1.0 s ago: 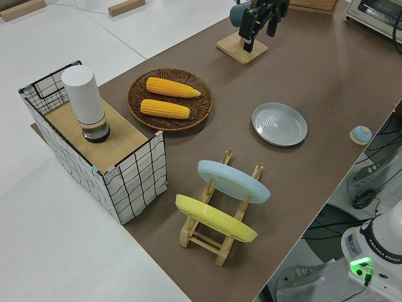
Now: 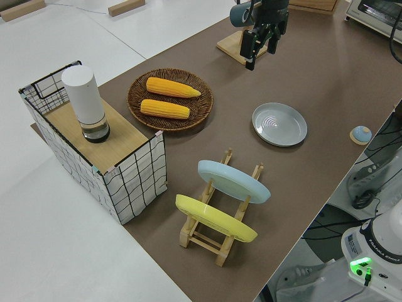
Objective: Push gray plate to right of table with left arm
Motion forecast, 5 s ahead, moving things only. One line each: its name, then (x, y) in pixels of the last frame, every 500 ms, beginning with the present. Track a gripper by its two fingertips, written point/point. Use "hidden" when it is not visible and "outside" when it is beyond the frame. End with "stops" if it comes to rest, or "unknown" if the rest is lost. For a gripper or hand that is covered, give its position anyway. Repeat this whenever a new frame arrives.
gray plate: (280, 125) (280, 125) (280, 125) (280, 125) (280, 125) (280, 125) (280, 125) (280, 124) (281, 122) (292, 108) (305, 95)
black robot gripper: (250, 69)/(271, 53) (253, 91)/(274, 75) (256, 113)/(276, 97) (258, 130)/(276, 113) (259, 137)/(277, 121) (259, 143)/(277, 127) (261, 144)/(275, 130) (263, 141)/(272, 133) (268, 137)/(271, 134) (281, 125)/(284, 121) (296, 111)/(298, 108)

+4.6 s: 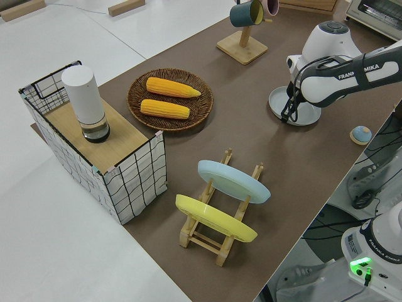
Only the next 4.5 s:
gray plate: (295, 106) (307, 92) (320, 79) (331, 68) (340, 60) (344, 58) stops
black robot gripper: (284, 122)/(286, 119) (299, 108)/(301, 105) (314, 94)/(316, 91) (326, 83)/(328, 80) (336, 74)/(338, 72) (339, 73)/(342, 70) (337, 70)/(344, 63) (328, 66)/(338, 56) (312, 64)/(324, 52) (296, 61)/(310, 49)

